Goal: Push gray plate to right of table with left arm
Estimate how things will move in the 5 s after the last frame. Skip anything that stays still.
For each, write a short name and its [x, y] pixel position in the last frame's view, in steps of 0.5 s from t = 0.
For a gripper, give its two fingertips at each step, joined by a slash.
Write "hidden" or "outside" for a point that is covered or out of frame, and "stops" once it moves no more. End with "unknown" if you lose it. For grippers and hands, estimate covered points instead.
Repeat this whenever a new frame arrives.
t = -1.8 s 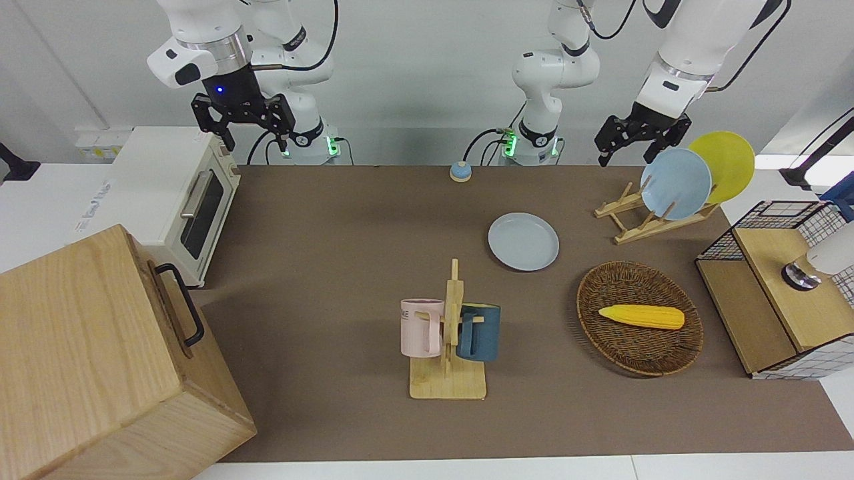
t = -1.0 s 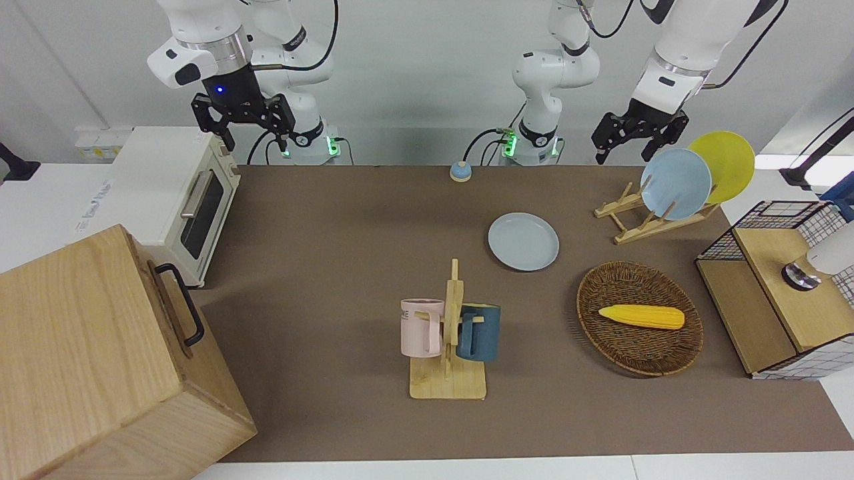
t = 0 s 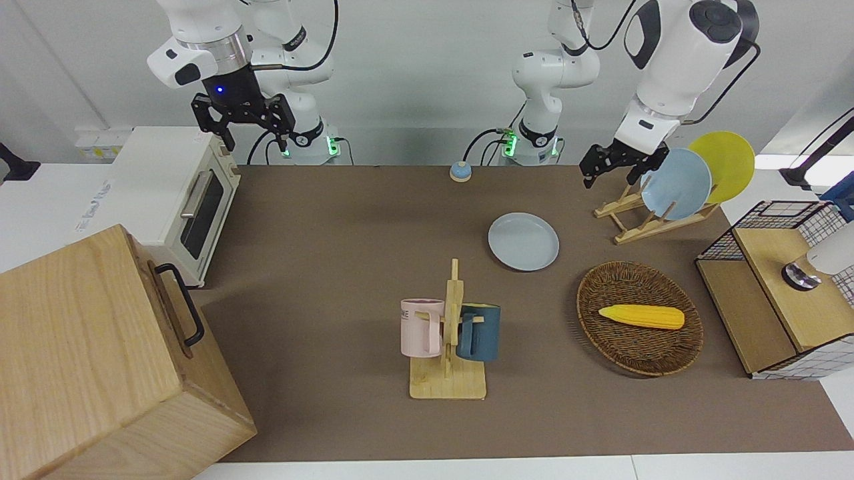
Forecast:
gray plate: [523, 241] [523, 241] [523, 241] [523, 241] [523, 241] [523, 241] [523, 241] [523, 241] [522, 241] [513, 241] [495, 238]
robot's left gripper: [589, 183]/[628, 180] [573, 209]/[609, 204] [560, 219]/[592, 215] [545, 227]/[575, 223] [541, 229]/[569, 225] [544, 235]/[558, 233] [546, 236]/[554, 235] [550, 235]/[551, 235] [550, 235]/[551, 235] [543, 235]/[544, 235] [523, 233]/[524, 233]

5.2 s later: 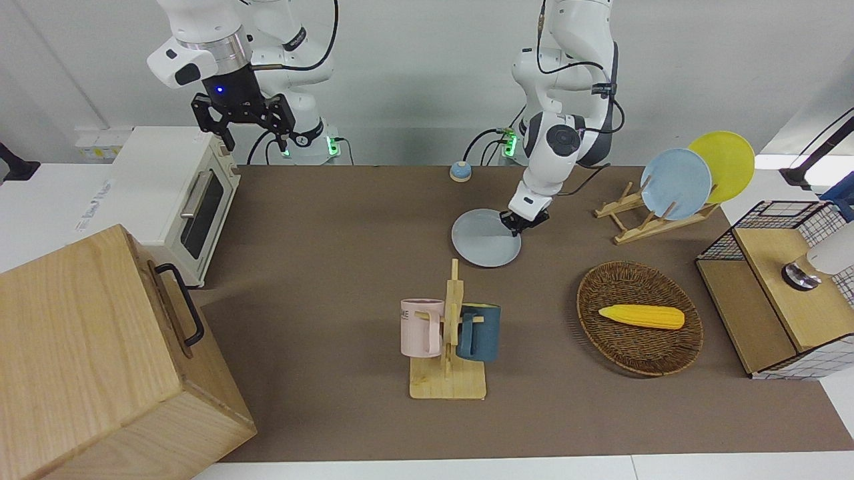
gray plate: [486, 237] [458, 237] [426, 236] [399, 233] [380, 232] [365, 232] stops
robot's left gripper: [516, 233]/[517, 233] [489, 234]/[490, 234] [457, 236]/[458, 236] [430, 235]/[431, 235] [408, 235]/[410, 235] [397, 236]/[398, 236] [390, 236]/[397, 237] [377, 231]/[405, 235] [379, 220]/[410, 225] [406, 217]/[438, 220] [450, 208]/[484, 209]

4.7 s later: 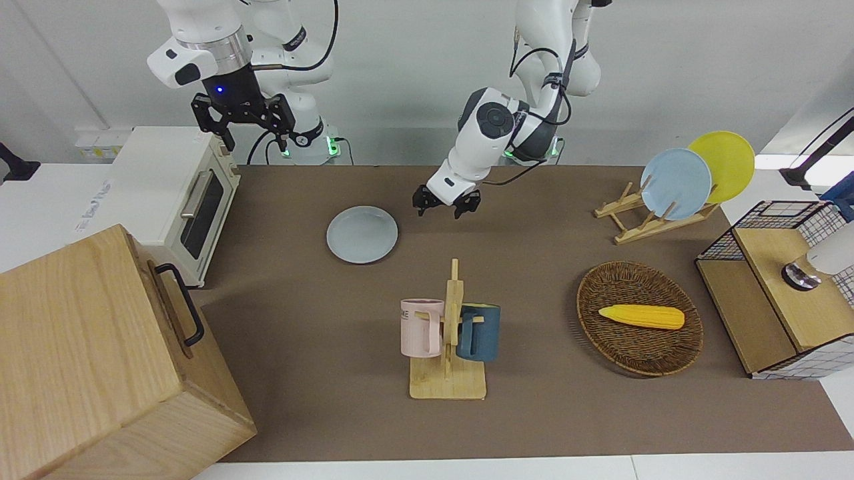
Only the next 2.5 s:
robot's left gripper: [423, 213]/[456, 215] [460, 209]/[495, 208] [500, 206]/[537, 203] [557, 199]/[594, 195] [596, 193]/[632, 187] [605, 184]/[644, 178]

